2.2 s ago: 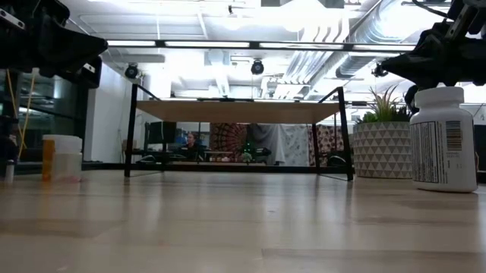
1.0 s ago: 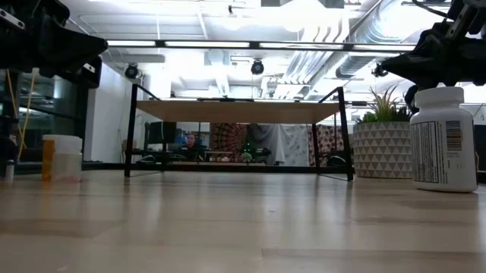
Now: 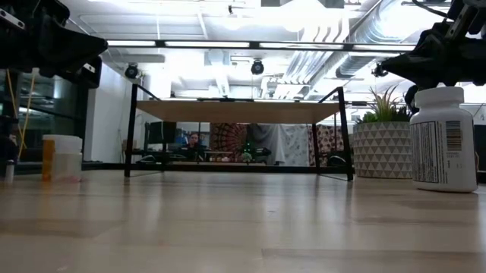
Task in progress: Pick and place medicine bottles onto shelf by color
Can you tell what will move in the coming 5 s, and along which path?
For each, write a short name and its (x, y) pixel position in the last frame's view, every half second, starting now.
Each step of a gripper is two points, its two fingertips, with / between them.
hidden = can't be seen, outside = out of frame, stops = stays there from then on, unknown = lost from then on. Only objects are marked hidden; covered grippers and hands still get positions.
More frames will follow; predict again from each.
robot's right gripper: (381, 68)/(381, 68) (381, 68)/(381, 68) (381, 68)/(381, 68) (381, 68)/(381, 68) (376, 69)/(376, 69) (385, 16)/(385, 16) outside/(364, 12) (420, 42)/(424, 52) (423, 53)/(429, 62) (418, 51)/(430, 65) (417, 54)/(437, 65)

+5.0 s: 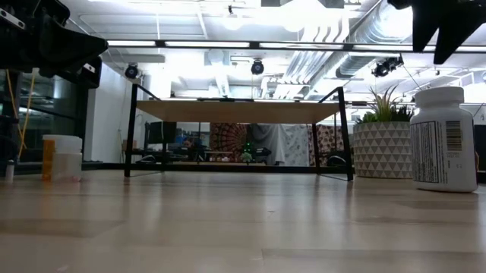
tall white medicine bottle: (443, 140) (443, 140) (443, 140) (442, 140) (441, 140) (440, 140) (439, 140) (437, 140) (437, 140) (438, 140) (386, 107)
robot's right gripper: (417, 54)/(437, 65) (424, 85)/(444, 86) (422, 96)/(442, 93) (425, 96)/(442, 94) (415, 81)/(433, 85) (419, 77)/(440, 93) (415, 83)/(435, 96) (410, 81)/(429, 91) (407, 94)/(425, 99) (427, 107)/(442, 108) (433, 100)/(442, 102)

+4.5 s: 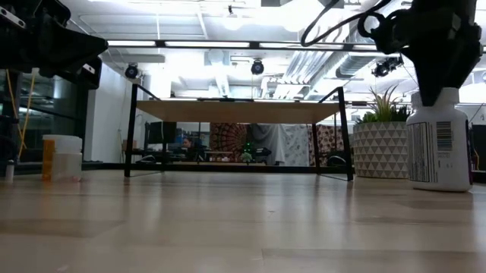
tall white medicine bottle: (438, 140) (386, 107) (333, 74) (292, 52) (294, 75) (295, 84) stops
robot's right gripper: (427, 107)/(442, 108) (433, 100)/(442, 102) outside/(335, 16) (287, 35)/(298, 38) (291, 66)/(305, 68) (292, 71)/(309, 73) (293, 71)/(308, 73) (293, 71)/(308, 73) (291, 70)/(311, 74) (289, 66)/(309, 71) (287, 30)/(299, 41)

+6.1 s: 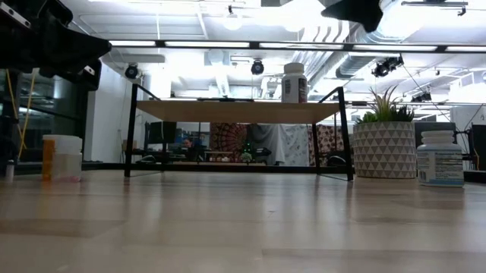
short white bottle with blue label: (440, 159) (440, 159) (440, 159) (440, 159) (440, 159) (440, 159) (440, 159) (440, 159) (442, 159) (412, 125) (331, 40)
robot's left gripper: (110, 46)/(109, 46) (110, 46)/(110, 46) (110, 46)/(110, 46) (111, 38)/(110, 38) (111, 38)/(110, 38) (110, 30)/(110, 30) stops
robot's right gripper: outside/(320, 14) (331, 0)/(321, 32) (327, 8)/(318, 38) outside/(314, 26) (364, 41)/(374, 61) (415, 97)/(439, 100) (417, 128)/(443, 122) (423, 145)/(445, 134) (428, 143)/(439, 137) (424, 127)/(433, 123) (336, 15)/(342, 30)

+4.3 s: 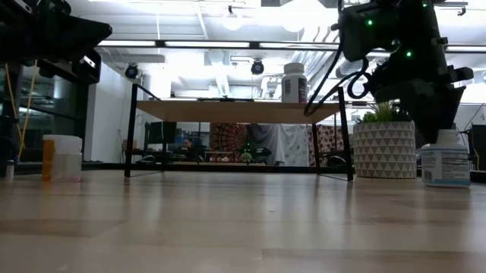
short white bottle with blue label: (445, 159) (363, 74) (312, 33) (306, 56) (300, 79) (299, 83) (299, 84) (299, 85) stops
robot's right gripper: (432, 141)/(443, 136) (381, 71)/(388, 77) (301, 15)/(309, 23) (295, 63)/(305, 64) (298, 69)/(308, 70) (297, 69)/(308, 71) (298, 70)/(309, 71) stops

